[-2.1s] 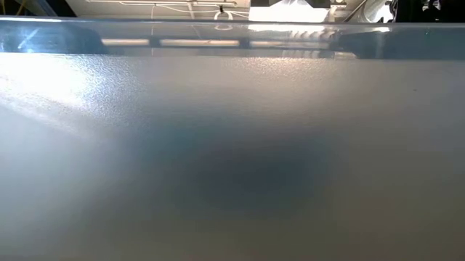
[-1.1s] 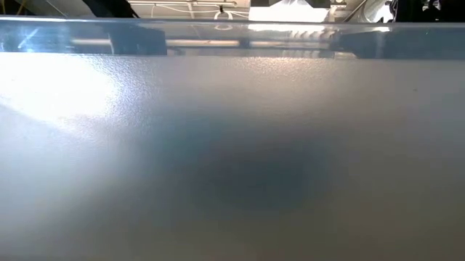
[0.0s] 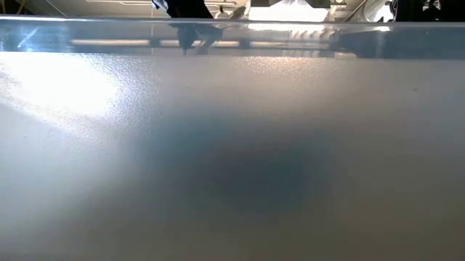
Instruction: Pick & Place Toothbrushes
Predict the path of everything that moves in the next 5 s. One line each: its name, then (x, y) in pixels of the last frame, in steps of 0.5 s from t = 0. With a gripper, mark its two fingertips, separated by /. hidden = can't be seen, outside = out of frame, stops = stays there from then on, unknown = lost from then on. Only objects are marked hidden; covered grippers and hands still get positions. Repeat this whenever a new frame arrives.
left gripper: (185, 54)/(198, 44) (192, 77)/(206, 72) (198, 92)/(212, 90) (201, 96)/(215, 94) (206, 95)/(222, 92) (212, 87)/(235, 84) (215, 83)/(241, 81) (216, 83)/(243, 81) (195, 80)/(221, 77) (159, 75)/(184, 70) (138, 73)/(161, 65)

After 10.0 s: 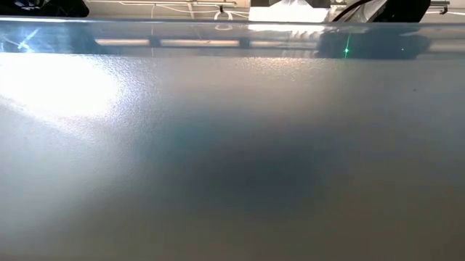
wrapped toothbrush: hidden hidden hidden hidden (291, 42) (264, 34) (241, 33) (219, 45) (203, 58) hidden hidden
right gripper: outside outside outside outside (315, 69)/(331, 71) (294, 57)/(307, 59) (271, 60)/(285, 62) (253, 73)/(266, 74) (253, 84)/(266, 86) outside outside

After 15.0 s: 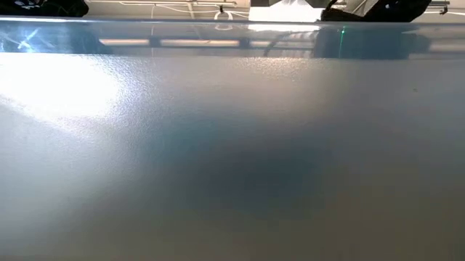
wrapped toothbrush: hidden hidden hidden (269, 30) (257, 29) (245, 28) (233, 32) (220, 42) (206, 52) hidden hidden
right gripper: outside outside outside (286, 57)/(299, 58) (280, 58)/(294, 59) (273, 59)/(290, 60) (269, 64)/(287, 65) (268, 74)/(283, 75) (267, 84)/(280, 86) outside outside

